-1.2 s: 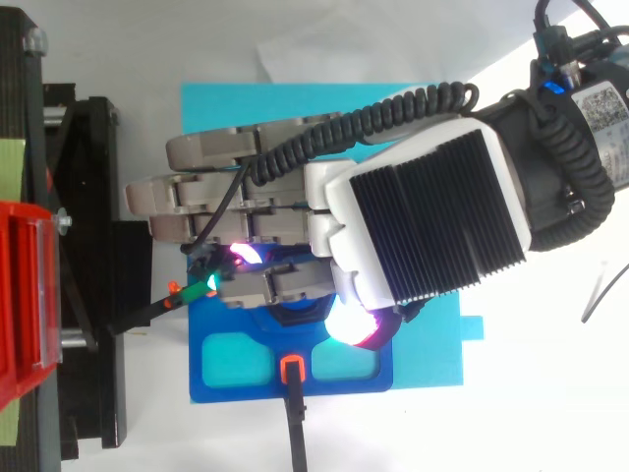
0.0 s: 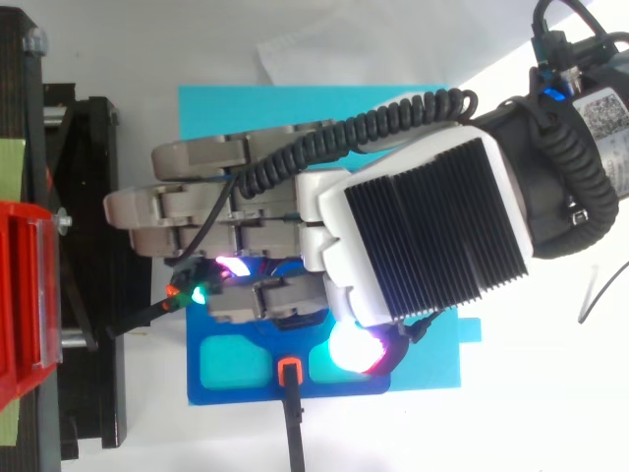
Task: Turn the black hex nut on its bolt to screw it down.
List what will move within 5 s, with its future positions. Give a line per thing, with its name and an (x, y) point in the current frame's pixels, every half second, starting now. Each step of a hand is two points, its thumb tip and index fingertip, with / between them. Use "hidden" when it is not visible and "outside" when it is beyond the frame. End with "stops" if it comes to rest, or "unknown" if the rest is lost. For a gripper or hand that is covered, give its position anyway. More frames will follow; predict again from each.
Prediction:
five-fingered robot hand: (349, 346)/(230, 281) (385, 367)/(242, 294) (440, 368)/(289, 295) outside outside (627, 235)/(548, 209) (627, 248)/(558, 231) stops

